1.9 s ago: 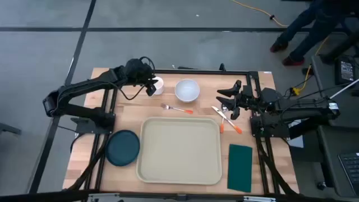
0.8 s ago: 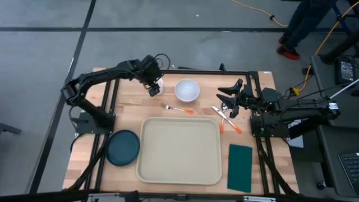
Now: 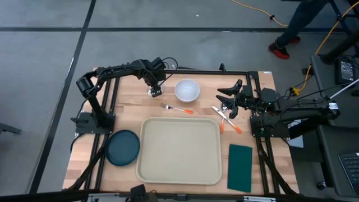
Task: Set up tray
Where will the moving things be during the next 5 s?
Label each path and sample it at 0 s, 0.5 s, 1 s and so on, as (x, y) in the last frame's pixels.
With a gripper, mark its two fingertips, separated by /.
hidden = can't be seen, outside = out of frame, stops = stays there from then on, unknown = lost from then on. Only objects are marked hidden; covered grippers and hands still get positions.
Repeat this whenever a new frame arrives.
white mug: (156, 86) (155, 86) (160, 82) (165, 77) (175, 77) (172, 97) (162, 117) (159, 123) (156, 124) (154, 126) (154, 126)
robot's left gripper: (157, 84)/(159, 90) (157, 89)/(158, 91) (157, 91)/(157, 91) (163, 83)/(163, 83) (176, 80)/(176, 80) (169, 102)/(169, 102) (157, 122)/(157, 122) (159, 131)/(159, 131) (157, 130)/(157, 130) (155, 131)/(155, 131) (156, 132)/(156, 133)

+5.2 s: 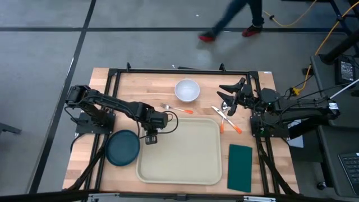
robot's left gripper: (156, 131)/(156, 134) (155, 125)/(156, 132) (142, 135)/(143, 143) (132, 154)/(134, 162) (132, 158)/(136, 164) (129, 157)/(134, 163) (126, 157)/(130, 162) (128, 158)/(129, 160) (130, 162)/(131, 162) (131, 163)/(131, 163) (133, 165)/(133, 165)
robot's right gripper: (217, 92)/(219, 86) (217, 92)/(219, 86) (216, 94)/(218, 88) (215, 96)/(217, 91) (215, 102)/(215, 96) stops

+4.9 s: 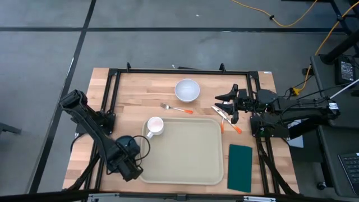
dark teal plate: (123, 151) (133, 151) (155, 146) (164, 149) (162, 155) (162, 157) (165, 156) (169, 156) (168, 156) (167, 158) (165, 159)
robot's left gripper: (132, 165)/(132, 165) (140, 166)/(140, 166) (156, 164)/(156, 164) (160, 168)/(160, 168) (160, 174)/(160, 174) (160, 175)/(160, 175) (163, 176)/(163, 176) (165, 175)/(165, 175) (163, 176)/(163, 176) (163, 178)/(163, 178) (163, 176)/(163, 180)
robot's right gripper: (214, 104)/(215, 98) (214, 104)/(215, 98) (214, 105)/(215, 99) (214, 107)/(214, 101) (215, 111)/(214, 104) (215, 112)/(214, 105) stops

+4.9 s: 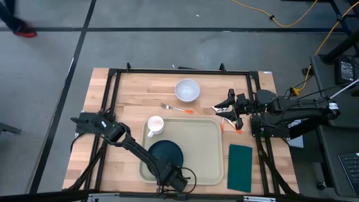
white bowl: (187, 90) (187, 90) (187, 90) (187, 90) (187, 90) (187, 90) (187, 90) (187, 90) (187, 91) (183, 90) (175, 96)
robot's left gripper: (163, 177)/(163, 180) (164, 176)/(164, 181) (164, 169)/(163, 176) (174, 127)/(176, 133) (181, 90)/(182, 96) (187, 92)/(185, 99) (187, 97)/(186, 103) (188, 99)/(187, 104) (187, 99)/(187, 100) (182, 101)/(182, 101) (180, 105)/(180, 105)
robot's right gripper: (215, 114)/(214, 107) (215, 114)/(214, 108) (215, 115)/(214, 108) (215, 113)/(214, 107) (217, 112)/(216, 105) (220, 108)/(219, 101) stops

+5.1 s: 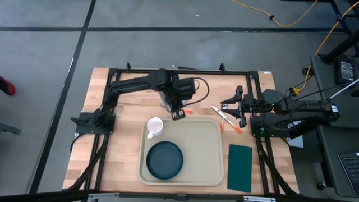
white bowl: (173, 98) (170, 125) (167, 148) (167, 155) (167, 157) stops
robot's left gripper: (179, 109)/(179, 109) (174, 141)/(174, 141) (168, 167)/(168, 167) (167, 170)/(167, 170) (167, 172)/(167, 172) (165, 172)/(165, 175) (167, 166)/(168, 173) (171, 130)/(175, 136) (166, 98)/(170, 104) (163, 91)/(166, 98) (164, 91)/(167, 98)
robot's right gripper: (221, 110)/(220, 103) (221, 110)/(220, 103) (221, 110)/(220, 103) (221, 110)/(220, 103) (221, 110)/(220, 103) (221, 110)/(220, 103) (221, 110)/(220, 103) (226, 128)/(225, 124) (232, 133)/(235, 132) (238, 155)/(244, 153) (251, 162)/(257, 160)

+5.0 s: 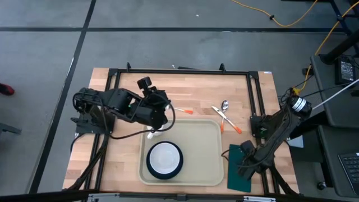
robot's right gripper: (251, 162)/(257, 160) (247, 167)/(255, 165) (240, 170)/(251, 168) (241, 171)/(252, 169) (236, 173)/(246, 170) (230, 172)/(241, 170) (239, 165)/(250, 163) (243, 156)/(254, 153) (242, 152)/(252, 149) (241, 154)/(249, 152) (241, 153)/(243, 152)

